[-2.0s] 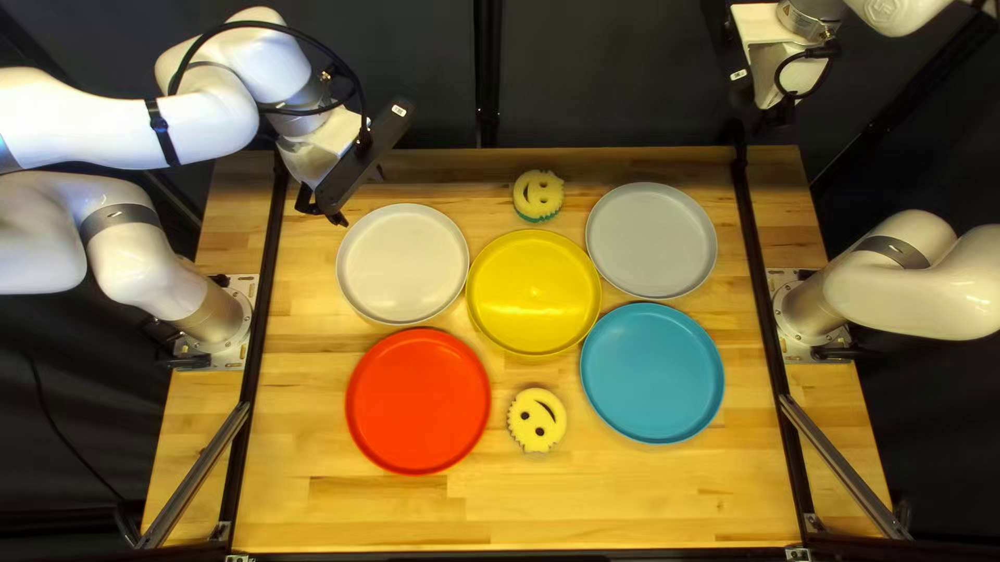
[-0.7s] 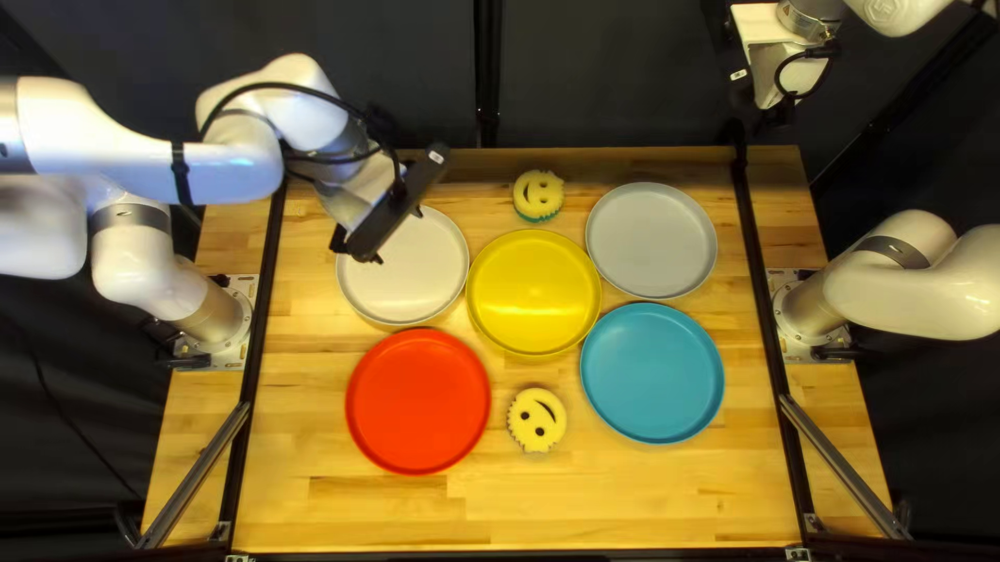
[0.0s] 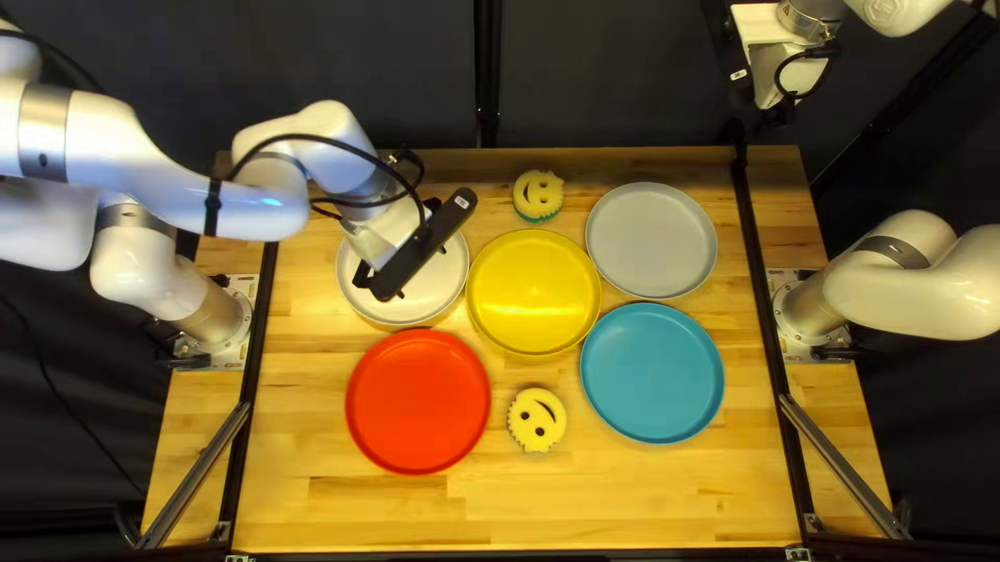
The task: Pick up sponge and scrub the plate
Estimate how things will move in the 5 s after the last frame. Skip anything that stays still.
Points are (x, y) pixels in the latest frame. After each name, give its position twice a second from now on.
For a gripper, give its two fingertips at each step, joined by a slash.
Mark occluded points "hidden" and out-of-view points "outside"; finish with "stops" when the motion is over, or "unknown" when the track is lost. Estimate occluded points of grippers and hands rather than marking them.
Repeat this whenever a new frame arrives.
yellow smiley sponge with blue base: (536, 420) (536, 420) (536, 420) (536, 420) (536, 420) (536, 420) (536, 420) (525, 409) (500, 383) (475, 357) (433, 309)
robot's left gripper: (434, 249)/(394, 290) (473, 313)/(434, 357) (501, 355)/(460, 398) (516, 401)/(475, 444) (536, 426)/(494, 464) (536, 420)/(495, 455) (528, 425)/(500, 449) (518, 437)/(518, 437) (509, 429)/(509, 429) (459, 376)/(459, 376) (419, 322)/(419, 322)

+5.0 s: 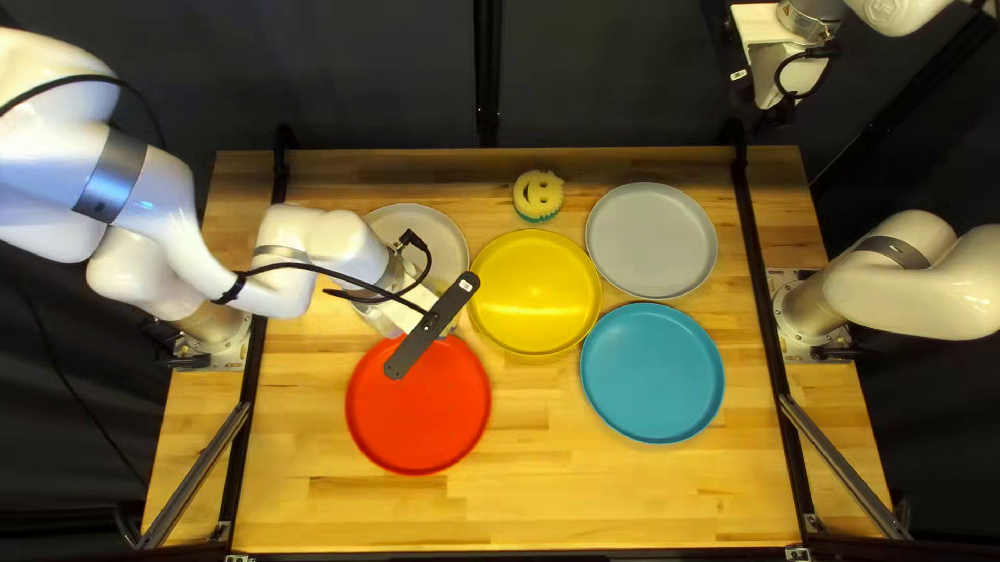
yellow smiley sponge with blue base: (433, 309) (431, 305) (419, 290) (417, 287) (412, 282) (410, 281) (402, 279) (393, 276) (409, 266) (410, 262) (395, 264)
robot's left gripper: (420, 323)/(420, 323) (417, 320)/(417, 320) (405, 304)/(405, 304) (410, 302)/(410, 302) (390, 296)/(390, 296) (386, 297)/(386, 297) (413, 287)/(413, 287) (375, 292)/(375, 292) (395, 278)/(395, 278) (404, 270)/(404, 270) (372, 279)/(372, 279)

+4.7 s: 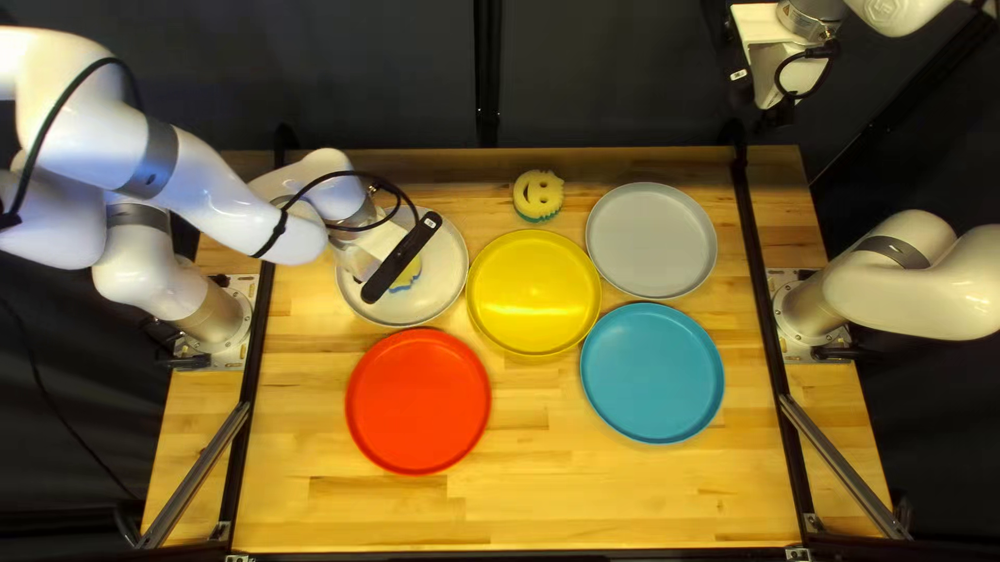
yellow smiley sponge with blue base: (397, 265) (394, 262) (395, 251) (400, 244) (418, 246) (409, 251) (393, 256) (411, 258) (433, 260) (425, 264) (417, 269)
robot's left gripper: (386, 276)/(386, 276) (384, 273)/(384, 273) (411, 255)/(411, 255) (381, 252)/(381, 252) (399, 256)/(399, 256) (416, 260)/(416, 260) (377, 265)/(377, 265) (402, 266)/(402, 266) (422, 268)/(422, 268) (379, 273)/(379, 273) (396, 281)/(396, 281)

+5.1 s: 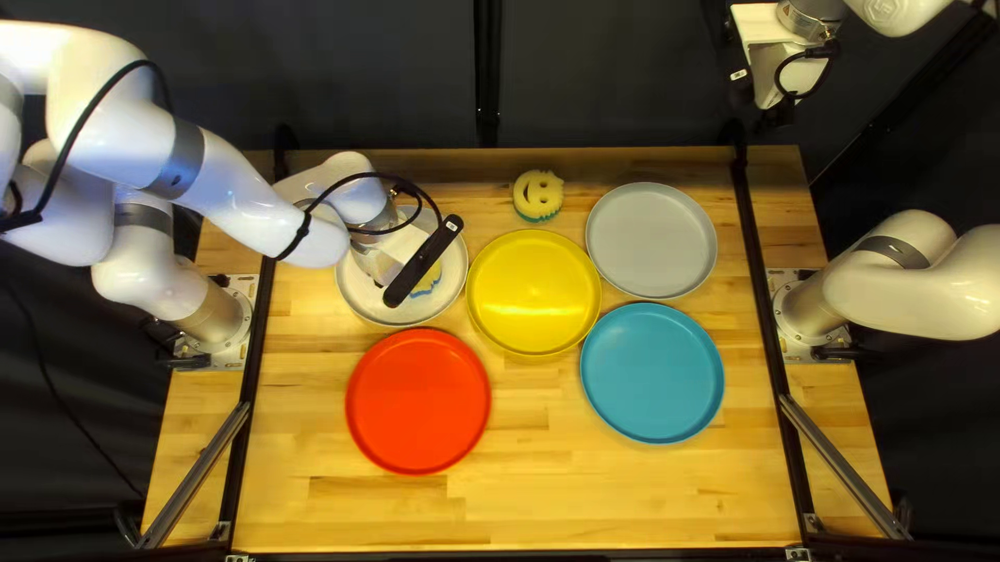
yellow smiley sponge with blue base: (416, 270) (414, 276) (412, 281) (409, 287) (399, 280) (380, 269) (397, 287) (411, 287) (455, 287) (480, 286) (503, 284)
robot's left gripper: (405, 281)/(405, 281) (399, 286)/(399, 286) (371, 284)/(371, 284) (395, 298)/(395, 298) (388, 291)/(388, 291) (366, 278)/(366, 278) (382, 299)/(382, 299) (397, 292)/(397, 292) (441, 295)/(441, 295) (485, 283)/(485, 283) (500, 285)/(500, 285)

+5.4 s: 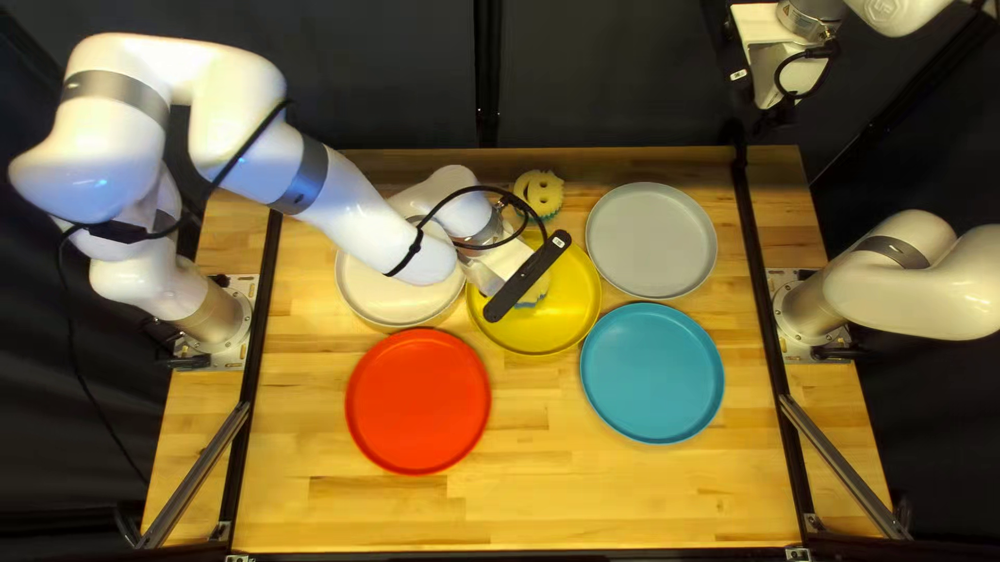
yellow smiley sponge with blue base: (523, 283) (546, 280) (521, 271) (546, 267) (544, 270) (540, 274) (536, 278) (523, 286) (511, 295) (520, 308) (552, 308)
robot's left gripper: (511, 289)/(511, 289) (535, 288)/(535, 288) (507, 279)/(507, 279) (534, 277)/(534, 277) (534, 281)/(534, 281) (495, 283)/(495, 283) (531, 286)/(531, 286) (543, 295)/(543, 295) (496, 303)/(496, 303) (505, 317)/(505, 317) (539, 317)/(539, 317)

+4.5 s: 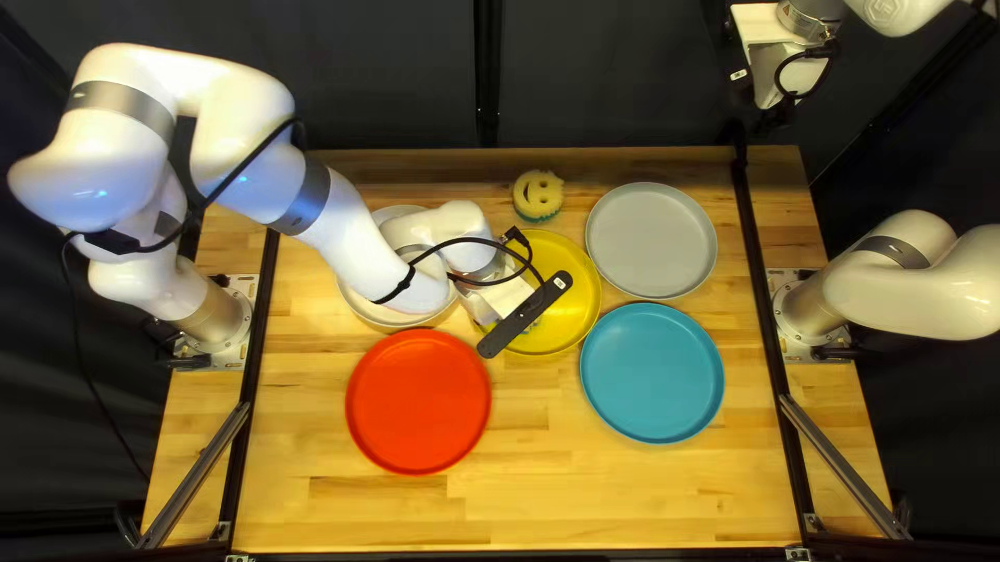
yellow smiley sponge with blue base: (519, 308) (550, 308) (520, 314) (533, 311) (545, 308) (513, 305) (541, 300) (534, 297) (526, 294) (534, 290) (534, 284)
robot's left gripper: (503, 316)/(503, 316) (538, 318)/(538, 318) (509, 323)/(509, 323) (521, 326)/(521, 326) (534, 317)/(534, 317) (493, 313)/(493, 313) (526, 309)/(526, 309) (526, 306)/(526, 306) (490, 305)/(490, 305) (528, 299)/(528, 299) (518, 292)/(518, 292)

